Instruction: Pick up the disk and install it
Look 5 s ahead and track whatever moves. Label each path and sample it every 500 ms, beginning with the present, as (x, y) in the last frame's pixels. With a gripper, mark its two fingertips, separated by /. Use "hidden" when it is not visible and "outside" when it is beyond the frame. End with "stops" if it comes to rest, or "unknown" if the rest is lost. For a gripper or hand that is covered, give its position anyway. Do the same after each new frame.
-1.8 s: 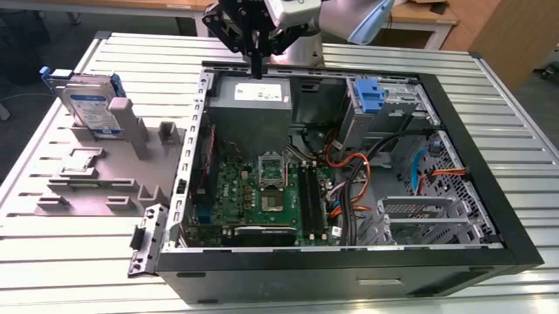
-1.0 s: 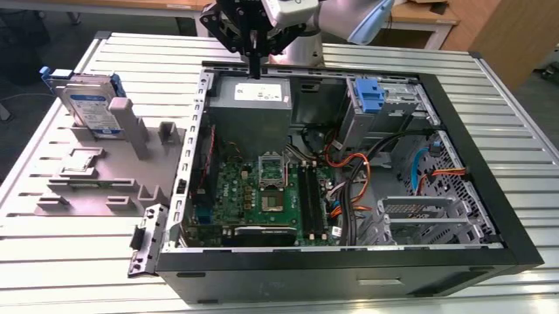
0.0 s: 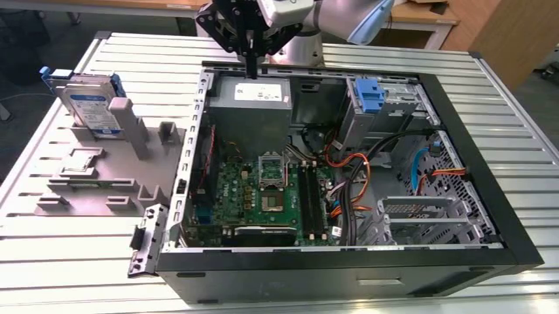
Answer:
black robot gripper: (249, 78)/(254, 78) (248, 79)/(253, 79) (246, 79)/(251, 79) (244, 79)/(250, 79) (243, 79)/(248, 79) (241, 80)/(246, 80) stops

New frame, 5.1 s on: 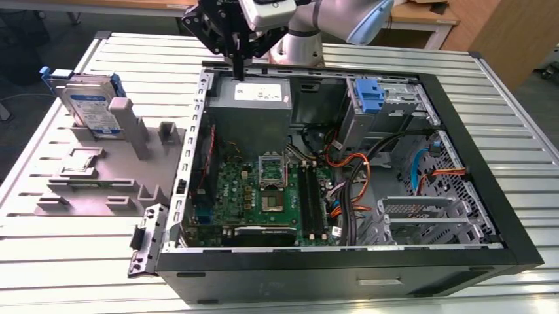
black robot gripper: (237, 80)/(242, 80) (235, 80)/(241, 80) (234, 80)/(239, 80) (233, 80)/(238, 80) (231, 80)/(237, 80) (231, 80)/(236, 80) (230, 80)/(236, 80) (230, 80)/(235, 80) (230, 80)/(235, 80) (223, 81)/(229, 81) (218, 82)/(224, 82)

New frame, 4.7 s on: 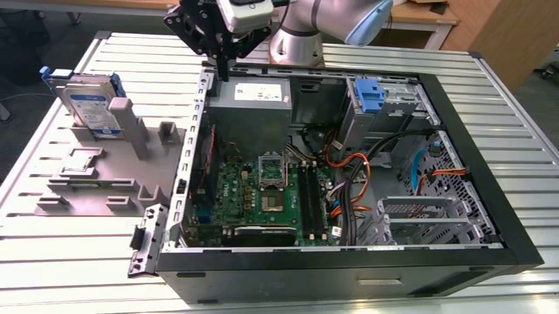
black robot gripper: (221, 81)/(226, 81) (217, 82)/(222, 82) (212, 83)/(217, 83) (208, 85)/(214, 85) (205, 86)/(210, 86) (203, 86)/(208, 86) (203, 86)/(208, 86) (202, 87)/(207, 87) (200, 87)/(205, 87) (195, 87)/(201, 87) (191, 87)/(196, 87)

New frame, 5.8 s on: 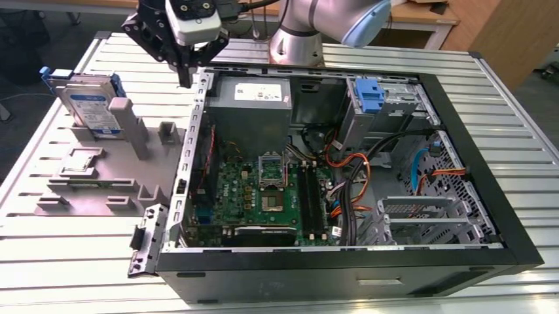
black robot gripper: (183, 87)/(189, 87) (181, 87)/(186, 87) (178, 87)/(183, 87) (175, 87)/(181, 87) (173, 88)/(179, 88) (170, 88)/(176, 88) (170, 88)/(176, 88) (167, 88)/(173, 88) (162, 88)/(168, 88) (156, 87)/(163, 88) (151, 87)/(157, 88)

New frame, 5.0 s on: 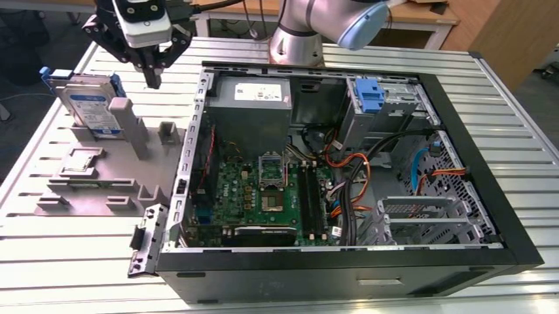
black robot gripper: (151, 87)/(157, 88) (150, 89)/(156, 90) (150, 90)/(156, 91) (150, 90)/(156, 91) (144, 90)/(150, 91) (140, 90)/(146, 91) (137, 90)/(143, 91) (135, 90)/(141, 91) (132, 90)/(138, 91) (129, 90)/(135, 90) (125, 89)/(131, 90)

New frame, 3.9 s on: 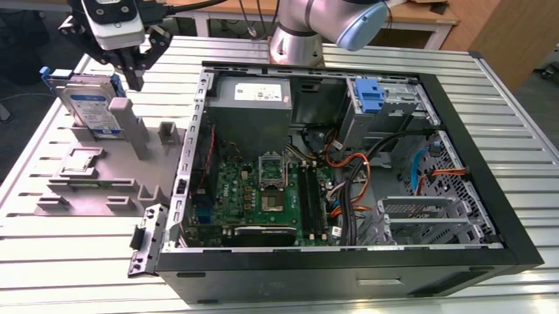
black robot gripper: (133, 90)/(139, 91) (129, 90)/(135, 91) (126, 89)/(132, 90) (123, 89)/(129, 90) (119, 89)/(125, 90) (118, 89)/(124, 90) (118, 89)/(124, 90) (118, 89)/(124, 90) (112, 85)/(118, 86) (100, 84)/(106, 85) (88, 82)/(94, 83)

